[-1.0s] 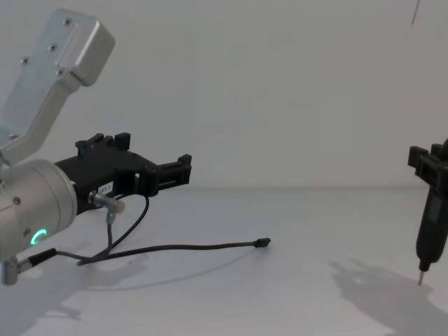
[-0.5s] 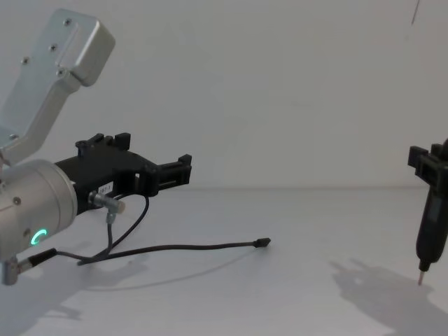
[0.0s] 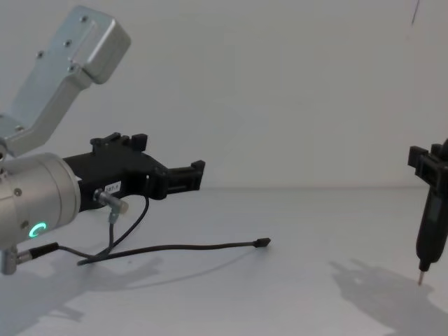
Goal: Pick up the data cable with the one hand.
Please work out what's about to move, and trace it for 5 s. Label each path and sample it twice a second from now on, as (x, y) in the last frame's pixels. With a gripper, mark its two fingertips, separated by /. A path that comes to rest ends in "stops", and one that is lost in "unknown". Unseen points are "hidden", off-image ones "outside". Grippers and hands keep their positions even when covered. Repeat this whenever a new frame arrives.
black data cable: (137, 232) (137, 232) (137, 232) (137, 232) (138, 234) (139, 233) (139, 232) (141, 231) (145, 231) (150, 230) (143, 241)
black voltage tester pen: (435, 212) (435, 212) (435, 212) (435, 212) (435, 212) (435, 212) (435, 212) (435, 212) (435, 212) (435, 212) (412, 146)
left gripper: (141, 140)/(199, 166) (169, 155)/(218, 192) (184, 203)/(219, 253) (172, 237)/(197, 291) (170, 239)/(197, 291) (176, 242)/(194, 277) (181, 245)/(191, 264) (182, 247)/(185, 254) (165, 244)/(166, 252) (148, 242)/(148, 251) (141, 260)/(141, 270)
right gripper: (414, 156)/(437, 152) (414, 156)/(437, 152) (414, 156)/(437, 152) (414, 156)/(437, 152) (414, 156)/(437, 152) (414, 156)/(437, 152) (414, 156)/(437, 152) (414, 156)/(437, 152) (414, 156)/(437, 152) (414, 156)/(437, 152) (391, 94)/(413, 92)

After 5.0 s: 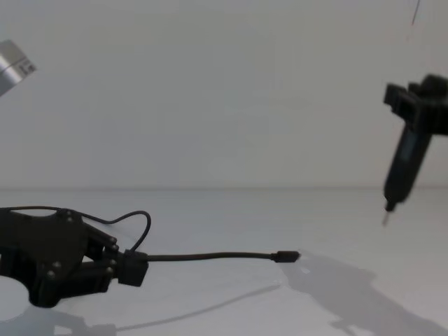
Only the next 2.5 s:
black voltage tester pen: (412, 146) (352, 102) (336, 132) (320, 162) (326, 175) (333, 187)
right gripper: (391, 94)/(413, 92) (335, 45)/(357, 45) (316, 76)/(338, 77) (298, 107)/(319, 108) (304, 120)/(325, 121) (310, 133)/(330, 134)

